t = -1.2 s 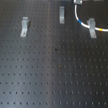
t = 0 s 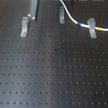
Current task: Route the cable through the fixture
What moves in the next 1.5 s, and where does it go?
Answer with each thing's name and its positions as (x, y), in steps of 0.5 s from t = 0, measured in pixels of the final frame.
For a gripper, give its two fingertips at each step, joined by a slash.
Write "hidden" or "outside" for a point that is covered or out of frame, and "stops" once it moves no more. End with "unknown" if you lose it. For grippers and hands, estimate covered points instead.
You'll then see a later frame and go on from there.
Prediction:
white cable with colored bands: (72, 19) (70, 17) (70, 17) (69, 17)
robot gripper: outside (52, 2)/(53, 0) (52, 4)/(52, 2) (51, 7)/(51, 5)

